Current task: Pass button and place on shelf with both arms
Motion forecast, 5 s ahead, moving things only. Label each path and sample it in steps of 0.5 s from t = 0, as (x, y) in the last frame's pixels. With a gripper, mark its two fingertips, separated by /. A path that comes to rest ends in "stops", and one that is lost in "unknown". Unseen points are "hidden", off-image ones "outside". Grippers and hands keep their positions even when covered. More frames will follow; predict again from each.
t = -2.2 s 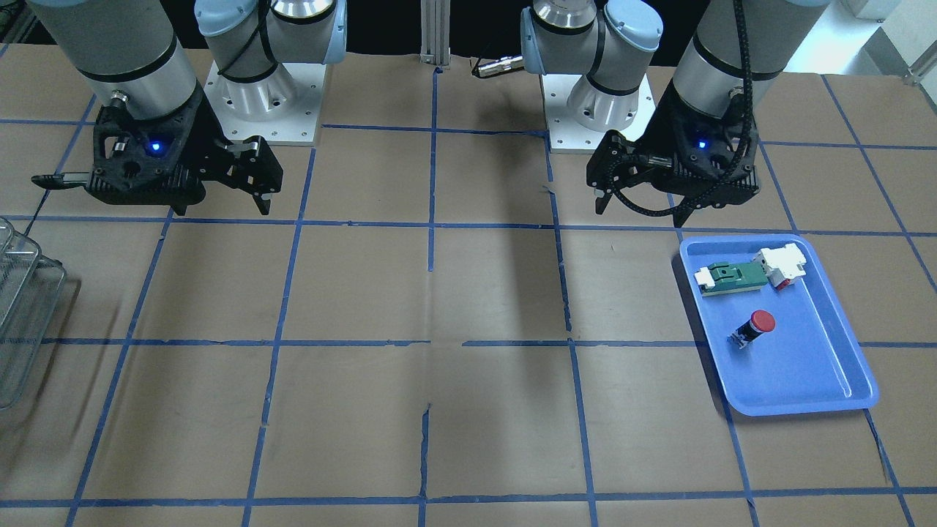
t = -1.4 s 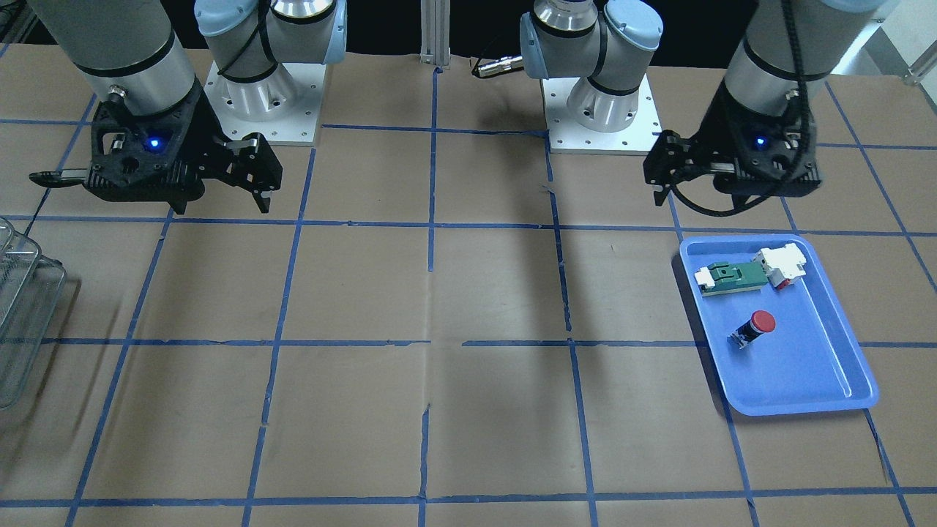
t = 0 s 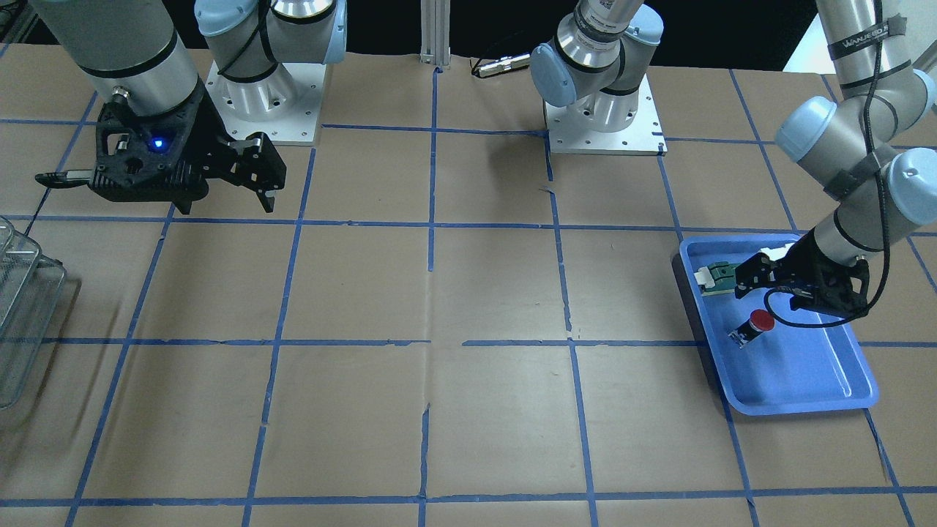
red push button: (754, 328) (754, 328) (755, 327) (756, 325) (696, 310) (607, 288) (530, 263) (467, 233) (404, 204) (375, 182) (360, 162)
robot's left gripper: (790, 305)/(740, 295) (784, 325)/(737, 315) (776, 331)/(740, 323) (773, 330)/(751, 324) (748, 309)/(729, 303) (648, 295)/(635, 286) (529, 265)/(521, 248) (446, 225)/(439, 205) (407, 208)/(399, 189) (382, 190)/(371, 169) (364, 166)/(352, 143)
robot's right gripper: (271, 206)/(194, 208) (272, 206)/(194, 208) (272, 206)/(194, 208) (274, 206)/(198, 208) (274, 205)/(198, 208) (293, 202)/(218, 217) (280, 184)/(211, 229) (303, 148)/(257, 216) (314, 136)/(288, 206) (329, 128)/(309, 197) (344, 121)/(327, 190)

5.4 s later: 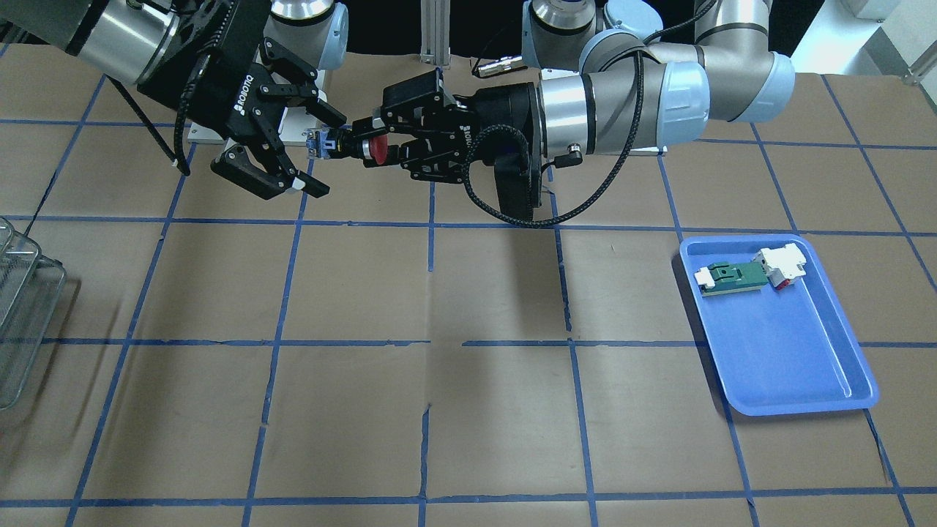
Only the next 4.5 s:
red push button: (348, 146) (346, 146) (334, 151) (191, 224) (29, 304) hidden hidden hidden hidden hidden
robot's left gripper: (362, 155)/(350, 131) (364, 156)/(350, 129) (395, 176)/(365, 124) (454, 219)/(407, 191) (550, 230)/(485, 228) (613, 223)/(547, 225) (644, 217)/(579, 216) (661, 221)/(594, 215) (670, 223)/(602, 215) (674, 224)/(606, 216)
robot's right gripper: (347, 120)/(330, 188) (351, 139)/(342, 173) (350, 143)/(344, 170) (274, 185)/(263, 212) (5, 292)/outside outside outside outside outside (170, 173)/(86, 201)

